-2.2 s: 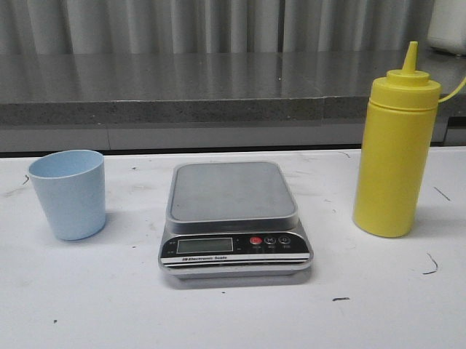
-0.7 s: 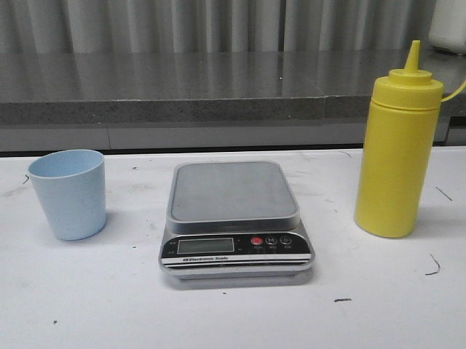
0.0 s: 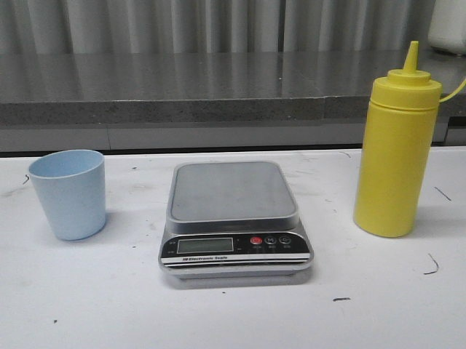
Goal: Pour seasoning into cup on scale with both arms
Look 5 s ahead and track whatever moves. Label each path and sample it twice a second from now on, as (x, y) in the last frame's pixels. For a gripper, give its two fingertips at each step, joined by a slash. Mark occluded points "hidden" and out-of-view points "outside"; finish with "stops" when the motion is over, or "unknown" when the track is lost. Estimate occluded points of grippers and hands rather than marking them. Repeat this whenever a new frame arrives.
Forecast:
light blue plastic cup: (71, 194) (71, 194) (71, 194) (71, 194) (74, 193) (96, 164) (163, 135) (224, 153) (234, 155) stops
robot's left gripper: outside outside outside/(24, 40) (80, 136)/(131, 149) (104, 196)/(136, 207) (111, 178)/(112, 179) (210, 128)/(212, 128) (265, 155)/(267, 156) (251, 150)/(278, 160) (250, 99)/(289, 109) (231, 31)/(232, 31)

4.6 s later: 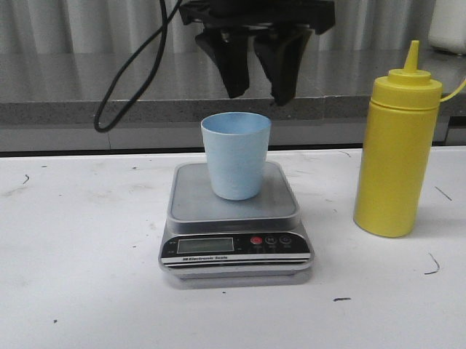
yellow squeeze bottle: (396, 151) (396, 151) (396, 151) (396, 151) (396, 151) (396, 151) (396, 151) (396, 151) (396, 151) (396, 150) (395, 140)
robot's left gripper: (252, 87)/(285, 94) (212, 29)/(212, 29) (42, 58)/(42, 58) outside outside stops
robot's right gripper: outside outside outside outside outside outside (439, 182)/outside (395, 202)/(455, 201) (363, 181)/(418, 182) (347, 181)/(399, 182) (354, 181)/(399, 183)

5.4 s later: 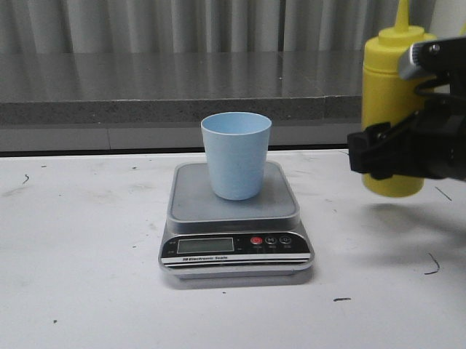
yellow squeeze bottle: (397, 109) (357, 52) (331, 66) (334, 54) (350, 43) (376, 40) (394, 64) (398, 105) (384, 138) (383, 143) (384, 144)
robot's right gripper: (359, 134)/(405, 123) (339, 92)/(370, 55) (333, 88)/(338, 42) (332, 86)/(334, 41) (365, 59)/(406, 32) (357, 55)/(404, 58) (352, 65)/(399, 66) (354, 146)/(400, 145) (348, 168)/(393, 166) (347, 171)/(393, 169) (348, 164)/(396, 162)

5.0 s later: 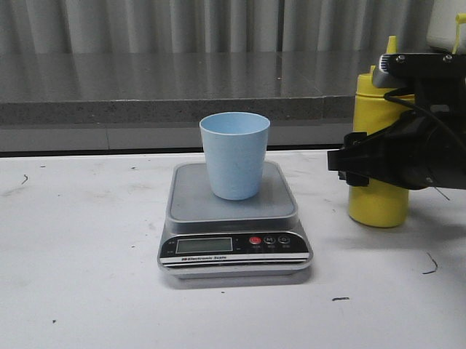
yellow squeeze bottle: (384, 144) (388, 145) (392, 147) stops
robot's right gripper: (346, 163)/(394, 161) (374, 200)/(427, 193) (441, 228)/(444, 228) outside outside outside stops

